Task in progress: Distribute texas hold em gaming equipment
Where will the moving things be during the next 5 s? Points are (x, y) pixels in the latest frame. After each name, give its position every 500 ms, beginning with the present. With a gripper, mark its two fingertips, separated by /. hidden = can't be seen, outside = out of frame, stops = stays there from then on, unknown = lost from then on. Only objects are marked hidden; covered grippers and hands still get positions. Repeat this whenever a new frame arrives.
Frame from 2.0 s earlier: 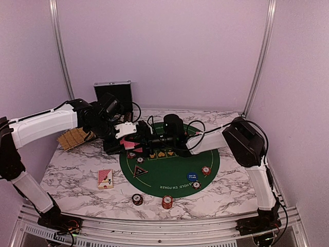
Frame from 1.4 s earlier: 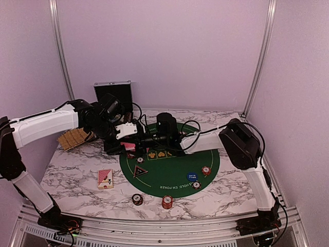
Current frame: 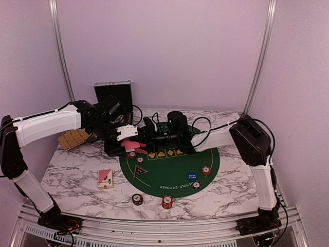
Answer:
red-backed playing card: (131, 144) (132, 144) (133, 144) (134, 144) (148, 147) (169, 158) (192, 174) (195, 179) (193, 181) stops
robot's right gripper: (131, 139)/(134, 144) (135, 139)/(137, 144) (137, 143)/(137, 143) (141, 140)/(141, 140) (154, 142)/(154, 142) (188, 155)/(188, 155) (205, 173)/(205, 173) (205, 178)/(205, 178) (200, 178)/(201, 179) (197, 163)/(205, 170) (160, 146)/(167, 156)

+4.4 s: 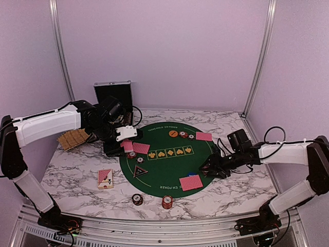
robot's right gripper: (199, 169)/(206, 174) (167, 145)/(174, 155) (139, 143)/(145, 154) (127, 144)/(133, 156) (121, 143)/(125, 156) (117, 143)/(121, 156) (118, 143)/(122, 155) (123, 143)/(126, 153) (128, 142)/(130, 149) (135, 141)/(136, 145) (140, 142)/(140, 142)

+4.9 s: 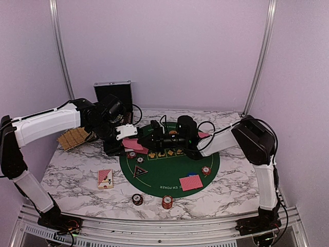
red-backed playing card: (133, 144) (137, 144) (147, 135) (147, 141) (145, 143) (144, 145) (143, 147) stops
robot's right gripper: (139, 142)/(139, 143) (144, 137)/(144, 137) (154, 130)/(154, 130) (154, 136)/(154, 136) (150, 139)/(150, 139) (146, 140)/(147, 142) (147, 139)/(153, 146) (147, 138)/(155, 147) (144, 138)/(151, 147) (148, 137)/(154, 149) (140, 140)/(143, 153)

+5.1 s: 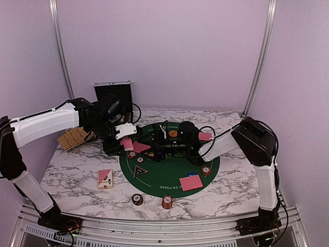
red-backed playing card: (127, 143) (127, 142) (128, 142) (128, 142) (129, 143) (130, 144) (132, 144) (138, 145) (155, 141) (177, 133) (195, 127)
robot's right gripper: (138, 141)/(141, 154) (129, 140)/(132, 152) (121, 141)/(124, 153) (115, 139)/(118, 151) (118, 143)/(121, 153) (126, 140)/(128, 149) (133, 139)/(134, 144) (136, 138)/(137, 139) (141, 137)/(141, 137) (163, 126)/(163, 126) (199, 119)/(199, 119)

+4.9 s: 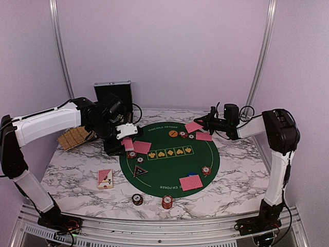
red-backed playing card: (194, 127) (199, 129) (204, 132) (204, 134) stops
robot's right gripper: (194, 121)/(194, 121) (202, 119)/(202, 119) (203, 124)/(206, 127) (204, 124)/(213, 130) (199, 118)/(209, 127) (157, 139)/(163, 150) (137, 140)/(140, 152) (129, 140)/(132, 152) (125, 140)/(128, 152) (119, 142)/(121, 154) (115, 142)/(118, 154)

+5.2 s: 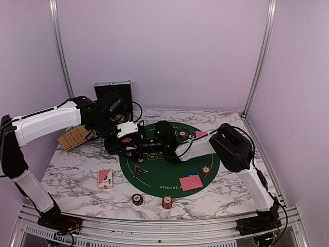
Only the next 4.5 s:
red-backed playing card: (129, 142) (130, 143) (132, 143) (134, 143) (138, 143) (145, 143) (161, 149) (182, 165) (189, 179) (189, 182)
robot's right gripper: (116, 142)/(119, 154) (124, 141)/(126, 152) (130, 139)/(132, 148) (136, 139)/(136, 142) (142, 135)/(142, 135) (147, 136)/(147, 136) (163, 141)/(163, 141) (188, 161)/(188, 161) (192, 173)/(193, 174) (196, 165)/(203, 170)

